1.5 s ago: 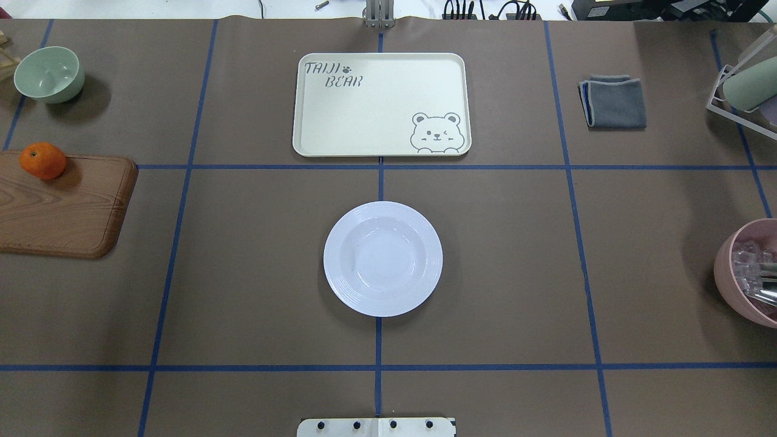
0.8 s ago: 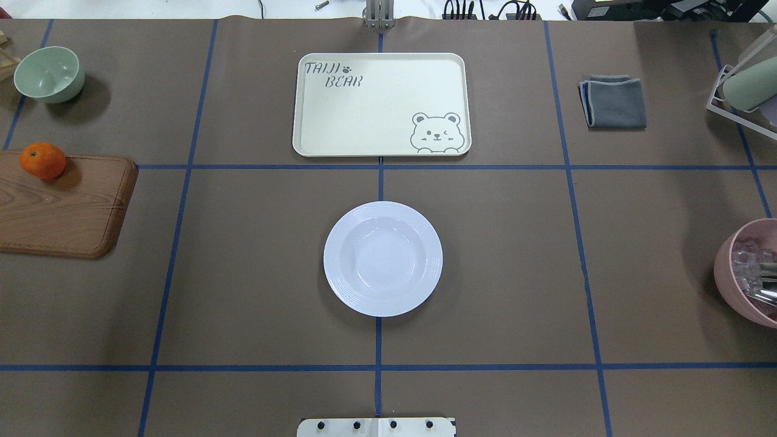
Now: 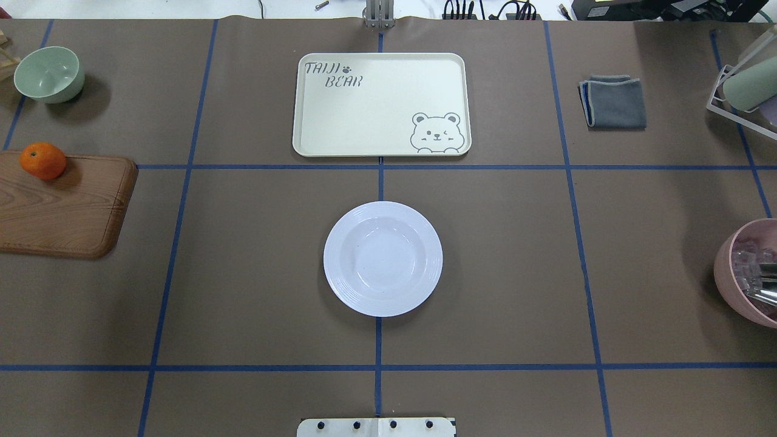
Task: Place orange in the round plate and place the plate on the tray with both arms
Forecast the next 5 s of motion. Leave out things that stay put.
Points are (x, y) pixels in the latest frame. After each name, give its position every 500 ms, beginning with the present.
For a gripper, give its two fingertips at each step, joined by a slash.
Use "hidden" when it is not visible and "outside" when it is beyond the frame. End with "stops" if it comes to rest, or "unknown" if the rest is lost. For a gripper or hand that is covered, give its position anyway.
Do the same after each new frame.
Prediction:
orange: (43, 161) (43, 161) (43, 161) (43, 161) (43, 161) (43, 161) (44, 161) (45, 161) (45, 159) (59, 146) (139, 120)
robot's left gripper: outside outside outside outside/(16, 124) (9, 135)/(49, 142) (31, 150)/(70, 158) (34, 148)/(74, 157) (34, 152)/(73, 160) (38, 155)/(70, 162) (44, 136)/(75, 141) (131, 115)/(167, 114)
robot's right gripper: outside outside (675, 101)/(720, 96) (601, 131)/(647, 130) (579, 137)/(626, 136) (580, 137)/(627, 137) (576, 141)/(624, 139) (577, 141)/(624, 140) (578, 141)/(625, 139) (575, 140)/(622, 138) (567, 139)/(615, 140)

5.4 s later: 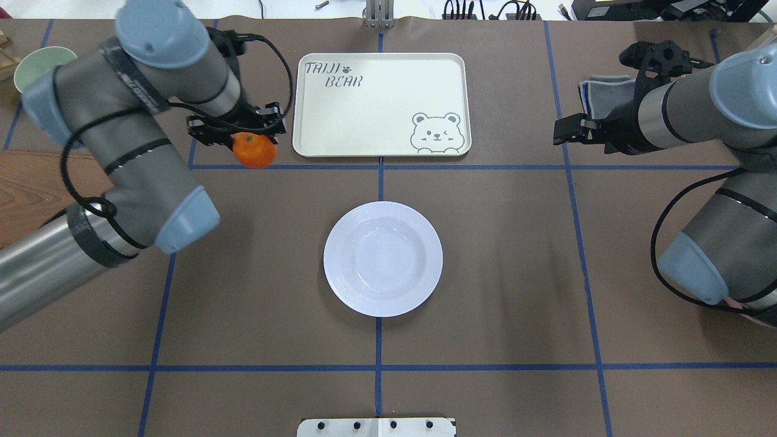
orange: (254, 148) (350, 225) (375, 254) stops
robot's left gripper: (241, 147)/(278, 141) (333, 222)/(370, 213) (364, 255)/(400, 246) (365, 258)/(403, 249) (338, 222)/(388, 215) (173, 129)/(226, 136) outside/(24, 92) outside outside stops
robot's right gripper: (556, 140)/(603, 148) (542, 151)/(589, 161) (533, 164)/(580, 173) (529, 168)/(576, 177) (516, 177)/(561, 190) (478, 212)/(521, 235) (445, 246)/(485, 272) (423, 268)/(463, 294) (417, 276)/(447, 300) (416, 269)/(436, 294) (422, 258)/(441, 282)

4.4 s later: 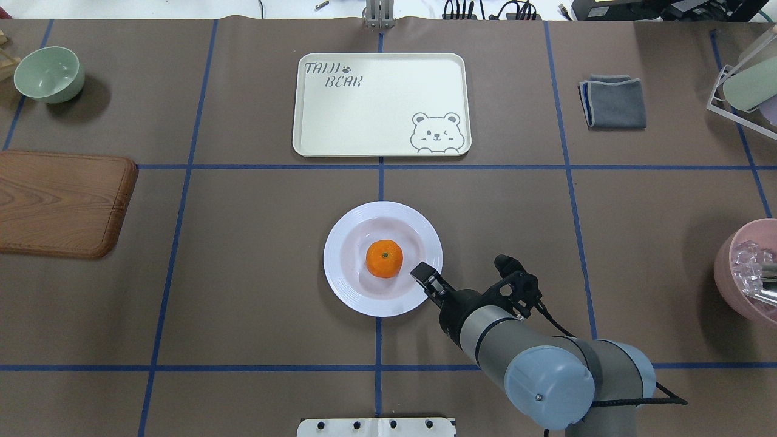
orange: (384, 259) (380, 257) (377, 255) (374, 254) (372, 251) (365, 241) (363, 222) (364, 196) (369, 158) (374, 121) (375, 94)
white round plate: (382, 259) (379, 257) (376, 255) (373, 254) (371, 251) (364, 243) (364, 233) (366, 213) (371, 172) (375, 133) (374, 104)
robot's right gripper: (416, 271)/(437, 295) (421, 259)/(440, 282) (419, 257)/(438, 280) (409, 261)/(424, 280) (408, 275)/(414, 283) (402, 262)/(404, 266) (402, 249)/(403, 251) (403, 241)/(404, 243) (406, 214)/(406, 216) (406, 149)/(406, 151) (391, 107)/(391, 109)

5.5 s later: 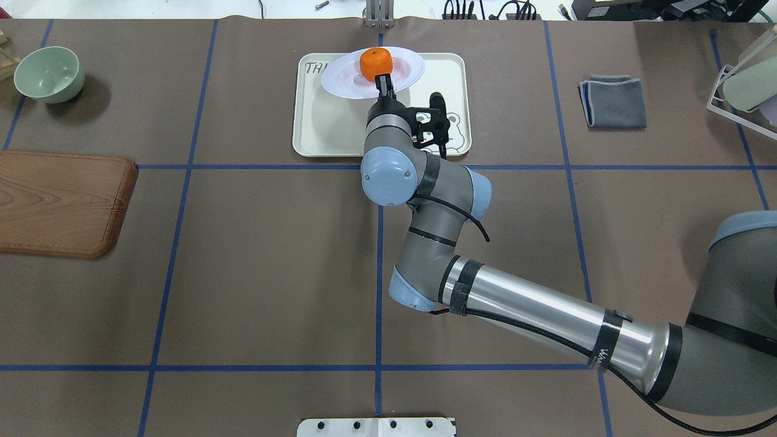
robot's right gripper: (390, 91)/(390, 93) (390, 100)/(396, 115) (396, 121)/(428, 150) (513, 106)/(560, 111) (717, 65)/(771, 53) outside outside outside outside outside outside

